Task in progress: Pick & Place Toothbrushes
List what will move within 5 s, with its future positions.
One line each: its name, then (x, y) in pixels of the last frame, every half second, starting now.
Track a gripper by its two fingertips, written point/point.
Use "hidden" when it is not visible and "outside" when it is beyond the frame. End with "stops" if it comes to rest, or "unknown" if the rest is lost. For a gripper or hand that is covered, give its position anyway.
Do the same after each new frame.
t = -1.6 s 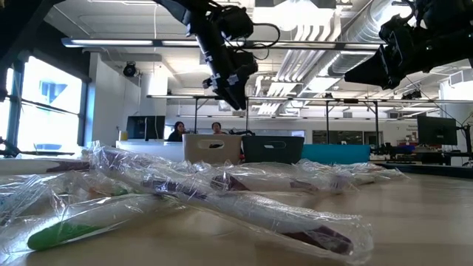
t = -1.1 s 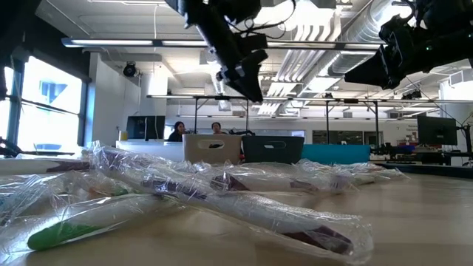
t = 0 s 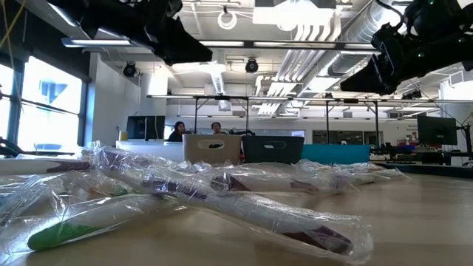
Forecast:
robot's left gripper: (212, 59)/(212, 56) (208, 69)/(208, 65) (208, 69)/(208, 64) (208, 69)/(209, 64) (205, 73)/(208, 64) (197, 77)/(199, 63) outside outside (74, 55)/(84, 47) (3, 90)/(14, 92) outside
robot's right gripper: (341, 85)/(341, 88) (340, 83)/(340, 86) (340, 83)/(340, 86) (338, 79)/(339, 81) (337, 49)/(335, 55) outside outside/(346, 2) outside/(339, 9) stops

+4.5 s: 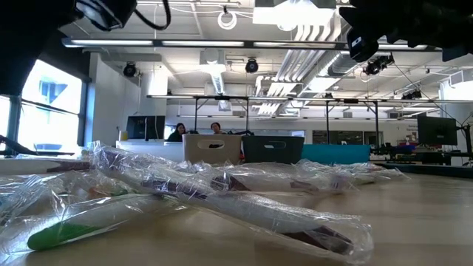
wrapped purple and white toothbrush: (68, 165) (68, 165) (68, 165) (68, 165) (68, 165) (68, 165) (67, 166) (69, 166) (75, 164) (80, 163) (83, 162)
wrapped purple and white toothbrush: (228, 202) (228, 202) (228, 202) (228, 202) (228, 202) (228, 202) (228, 202) (228, 202) (234, 204) (240, 205) (244, 206)
robot's left gripper: (3, 90)/(14, 92) outside outside/(9, 155) outside/(4, 158) outside/(8, 158) (7, 156)/(18, 160) outside outside (11, 166)/(13, 167) (20, 148)/(23, 148) (21, 151)/(24, 152)

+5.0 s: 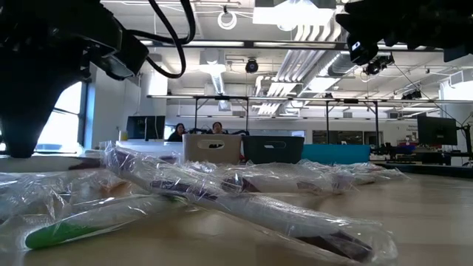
wrapped purple and white toothbrush: (83, 162) (88, 162) (91, 164) (91, 167) (91, 168) (95, 167) (100, 165) (100, 163) (104, 156) (107, 149) (116, 133)
robot's left gripper: (21, 151)/(24, 152) (48, 153)/(48, 153) (55, 152)/(59, 153) (52, 171)/(55, 174) (60, 172)/(64, 174) (59, 173)/(62, 175) (60, 172)/(66, 176) (80, 170)/(89, 174) (91, 170)/(99, 172) (94, 171)/(97, 172) (97, 134)/(99, 134)

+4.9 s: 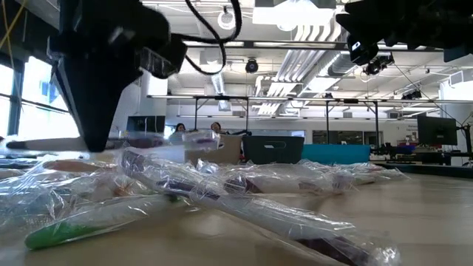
wrapped purple and white toothbrush: (110, 143) (141, 93) (170, 50) (188, 43) (186, 60) (174, 72) (162, 84) (168, 108) (164, 128) (156, 141) (152, 146)
robot's left gripper: (98, 147)/(99, 146) (111, 88)/(113, 86) (163, 54)/(164, 52) (179, 53)/(181, 51) (176, 68)/(177, 68) (163, 78)/(164, 79) (154, 86)/(155, 87) (161, 110)/(162, 111) (150, 132)/(151, 133) (147, 140)/(148, 141) (142, 146)/(143, 146)
robot's right gripper: (343, 9)/(336, 17) (343, 9)/(336, 17) (343, 9)/(336, 18) (343, 9)/(336, 18) (343, 9)/(336, 17) outside (324, 26)/(324, 29) (324, 26)/(324, 29) (324, 30)/(324, 33) stops

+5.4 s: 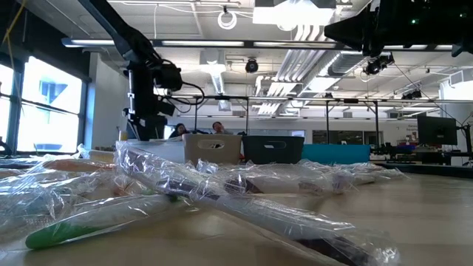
robot's left gripper: (143, 145)/(143, 146) (141, 144)/(144, 147) (147, 135)/(150, 137) (165, 101)/(165, 101) (189, 80)/(189, 80) (191, 88)/(191, 88) (199, 82)/(199, 81) (206, 69)/(206, 68) (196, 64)/(196, 64) (161, 53)/(161, 53) (148, 72)/(148, 72)
robot's right gripper: (324, 30)/(324, 33) (324, 30)/(324, 33) (324, 29)/(324, 33) (323, 39)/(323, 41) (323, 41)/(323, 44) (325, 49)/(327, 53) (324, 51)/(326, 55) (323, 40)/(323, 45) (322, 39)/(323, 43) (322, 47)/(323, 50) (322, 48)/(323, 51)

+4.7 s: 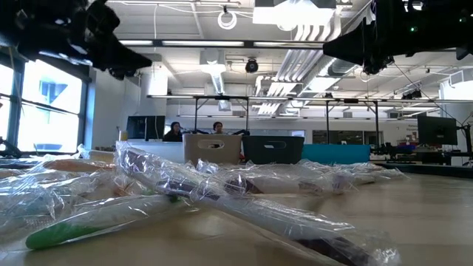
robot's left gripper: (152, 64)/(152, 64) (147, 73)/(147, 73) (146, 77)/(146, 77) stops
robot's right gripper: (322, 48)/(323, 51) (322, 47)/(323, 51) (314, 45)/(316, 48) (313, 65)/(318, 69) (349, 103)/(356, 106) (353, 129)/(365, 131) (357, 156)/(369, 155) (347, 158)/(360, 158) (352, 177)/(364, 175) stops

